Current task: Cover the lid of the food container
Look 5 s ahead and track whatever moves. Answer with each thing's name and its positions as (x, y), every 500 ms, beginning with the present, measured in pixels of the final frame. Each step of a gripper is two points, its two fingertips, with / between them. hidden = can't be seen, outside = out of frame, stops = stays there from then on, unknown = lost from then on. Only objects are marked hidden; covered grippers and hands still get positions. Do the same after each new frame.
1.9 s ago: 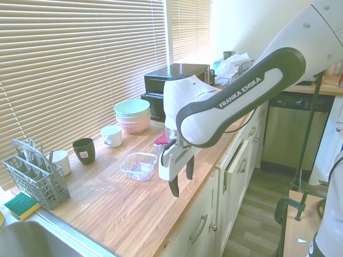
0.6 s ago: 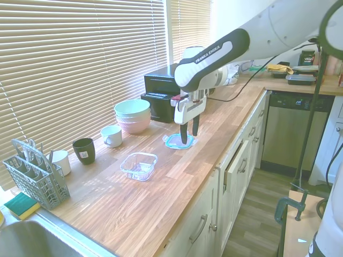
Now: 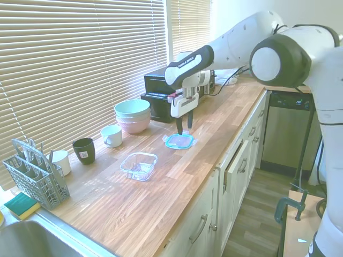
clear lid with blue rim: (180, 141) (180, 141) (180, 141) (180, 141) (180, 141) (179, 141) (179, 142) (179, 143) (176, 143) (173, 140) (169, 137)
robot gripper: (181, 135)/(190, 128) (179, 134)/(188, 128) (181, 133)/(190, 128) (178, 135)/(187, 130) (174, 137)/(184, 132) (173, 137)/(182, 132) (174, 137)/(183, 133) (178, 137)/(183, 134) (178, 137)/(182, 135) (174, 131)/(177, 129) (169, 124)/(171, 122)

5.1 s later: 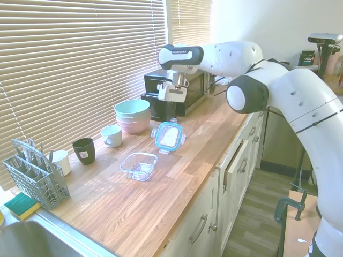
clear lid with blue rim: (169, 136) (161, 131) (157, 132) (154, 137) (154, 140) (153, 141) (151, 142) (148, 143) (146, 142) (144, 146) (143, 152)
robot gripper: (168, 123)/(170, 121) (158, 118)/(160, 117) (153, 118)/(156, 116) (151, 123)/(153, 121) (150, 126)/(153, 125) (149, 127)/(151, 126) (147, 128)/(149, 127) (143, 130)/(146, 128) (140, 129)/(142, 127) (134, 139)/(137, 137) (128, 152)/(131, 149)

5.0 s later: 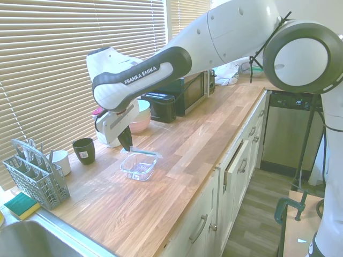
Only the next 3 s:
clear lid with blue rim: (143, 152) (142, 155) (142, 158) (142, 160) stops
robot gripper: (128, 152)/(131, 149) (128, 158)/(131, 155) (128, 164)/(131, 161) (128, 170)/(131, 166) (126, 170)/(130, 163) (124, 171)/(130, 161) (122, 171)/(130, 158)

